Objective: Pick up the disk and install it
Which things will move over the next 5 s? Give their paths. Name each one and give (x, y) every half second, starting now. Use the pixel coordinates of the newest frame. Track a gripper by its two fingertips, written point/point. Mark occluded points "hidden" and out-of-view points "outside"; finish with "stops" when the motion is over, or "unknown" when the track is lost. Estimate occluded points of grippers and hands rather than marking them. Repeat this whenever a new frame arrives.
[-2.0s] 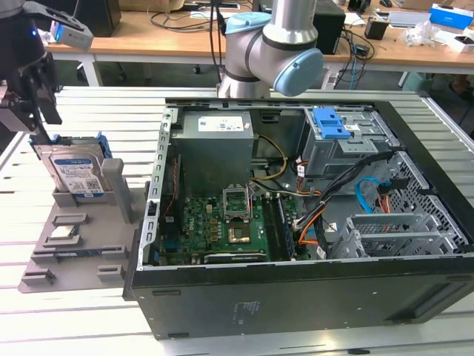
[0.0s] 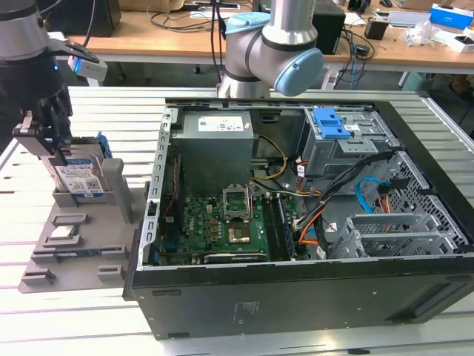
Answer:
black two-finger gripper: (59, 165)/(66, 145) (62, 168)/(69, 148) (65, 171)/(72, 151) (66, 171)/(72, 151) (67, 169)/(72, 155) (68, 168)/(71, 158) (68, 168)/(71, 158) (68, 168)/(71, 158) (68, 167)/(71, 157) (66, 165)/(69, 155) (64, 160)/(67, 150)

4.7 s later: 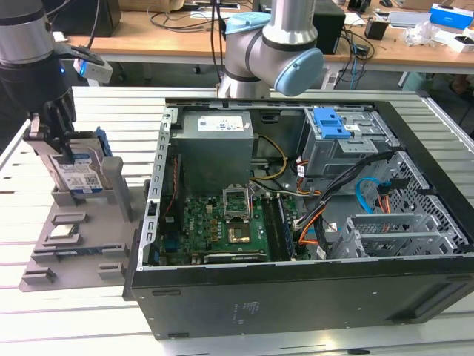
hard disk in blue caddy: (76, 164) (74, 158) (72, 152) (70, 146) (69, 142) (68, 140) (67, 137) (66, 134) (64, 132) (63, 127) (61, 122)
black two-finger gripper: (66, 164)/(69, 154) (63, 157)/(67, 148) (61, 151)/(64, 141) (58, 144)/(62, 135) (56, 140)/(60, 131) (55, 138)/(59, 129) (54, 136)/(58, 126) (52, 133)/(56, 123) (51, 131)/(55, 121) (49, 125)/(53, 116) (47, 119)/(51, 110)

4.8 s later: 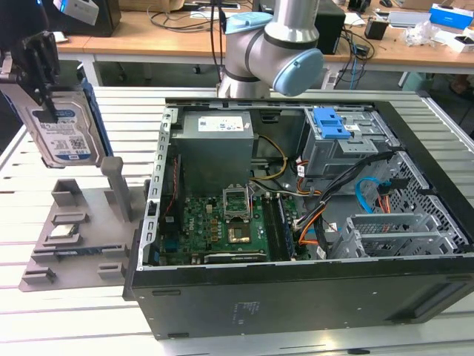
hard disk in blue caddy: (61, 125) (60, 118) (58, 111) (56, 104) (54, 97) (52, 91) (50, 87) (47, 80) (46, 74) (43, 69) (41, 61)
black two-finger gripper: (48, 122)/(52, 113) (45, 115)/(49, 105) (42, 107)/(46, 97) (39, 99)/(43, 90) (36, 92)/(40, 83) (34, 86)/(38, 76) (31, 81)/(36, 71) (29, 74)/(33, 65) (26, 68)/(31, 58) (23, 62)/(28, 52) (20, 54)/(25, 44)

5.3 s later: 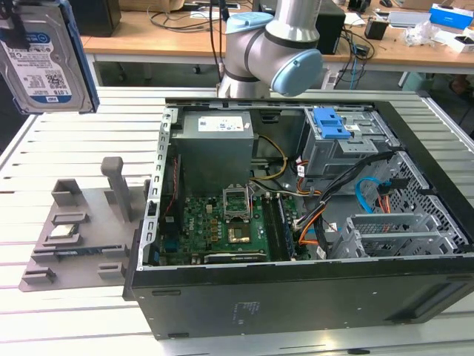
hard disk in blue caddy: (39, 56) (37, 50) (35, 43) (33, 37) (31, 31) (30, 25) (28, 19) (26, 13) (24, 10) (23, 7) (21, 4)
black two-finger gripper: (18, 49)/(23, 39) (15, 42)/(20, 32) (12, 35)/(18, 25) (10, 27)/(15, 18) (7, 20)/(12, 11) outside outside outside outside outside outside

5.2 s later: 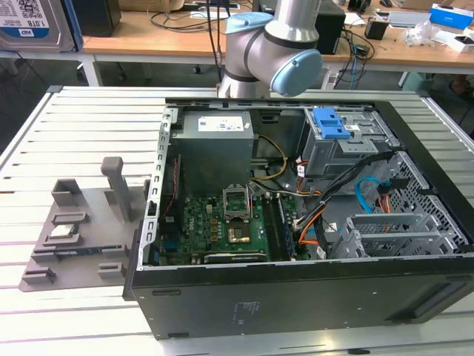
hard disk in blue caddy: (21, 3) (19, 1) (19, 0) (22, 0) (36, 1) (55, 3) (75, 5) (95, 7) (114, 9) (131, 13) (148, 16)

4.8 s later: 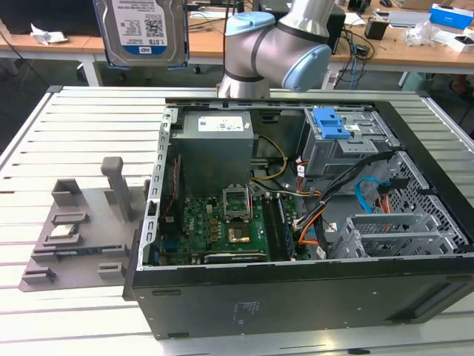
hard disk in blue caddy: (141, 16) (156, 17) (167, 18) (182, 18) (195, 18) (207, 18) (220, 19) (231, 19) (238, 19) stops

